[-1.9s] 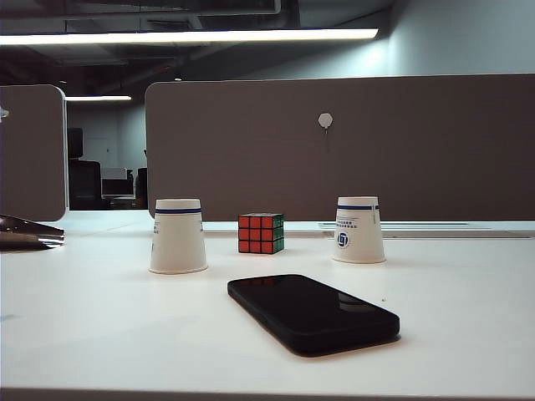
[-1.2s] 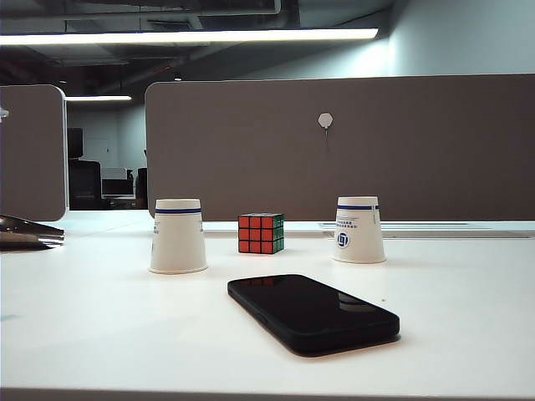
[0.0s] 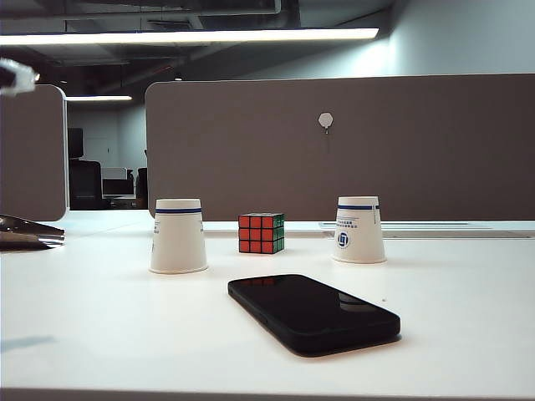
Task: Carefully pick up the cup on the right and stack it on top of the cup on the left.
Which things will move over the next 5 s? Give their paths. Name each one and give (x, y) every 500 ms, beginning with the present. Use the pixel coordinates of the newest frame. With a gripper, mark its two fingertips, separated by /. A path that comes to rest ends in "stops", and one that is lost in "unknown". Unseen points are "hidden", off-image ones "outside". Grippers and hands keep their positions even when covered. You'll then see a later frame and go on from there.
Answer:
robot's left gripper: (16, 81)/(16, 81) (16, 43)/(16, 43) (16, 36)/(16, 36) (16, 36)/(16, 36) (15, 42)/(15, 42) (14, 46)/(14, 46) stops
robot's right gripper: outside outside outside outside (434, 26)/(471, 32) (383, 136)/(422, 137) (358, 189)/(397, 187) (346, 194)/(383, 192) (345, 209)/(384, 207) (340, 202)/(379, 201) (338, 213)/(376, 211)

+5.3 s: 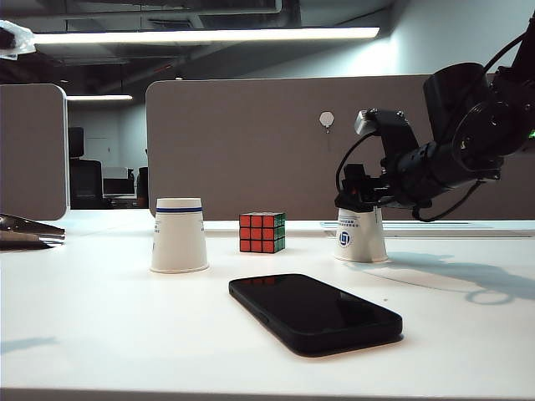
white paper cup with blue logo: (361, 230) (361, 229) (339, 204) (268, 156) (205, 146) (187, 167) (191, 197) (199, 218) stops
white paper cup with blue stripe: (179, 237) (179, 237) (179, 237) (179, 237) (179, 237) (180, 237) (190, 237) (199, 237) stops
robot's left gripper: (14, 46)/(14, 46) (14, 44)/(14, 44) (13, 41)/(13, 41) (13, 41)/(13, 41) outside outside stops
robot's right gripper: (339, 205)/(372, 203) (341, 204)/(370, 203) (327, 181)/(354, 184) (257, 109)/(281, 120) (178, 109)/(207, 117) (165, 132)/(195, 138) (166, 164)/(196, 170) (175, 186)/(210, 191) (165, 154)/(209, 165) (239, 132)/(273, 137) (375, 117)/(375, 117)

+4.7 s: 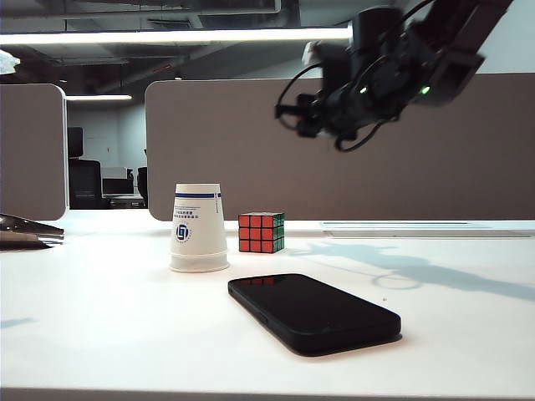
robot's right gripper: (299, 128)/(313, 129) (387, 98)/(387, 98) (524, 17)/(524, 17) outside outside outside outside outside outside outside outside

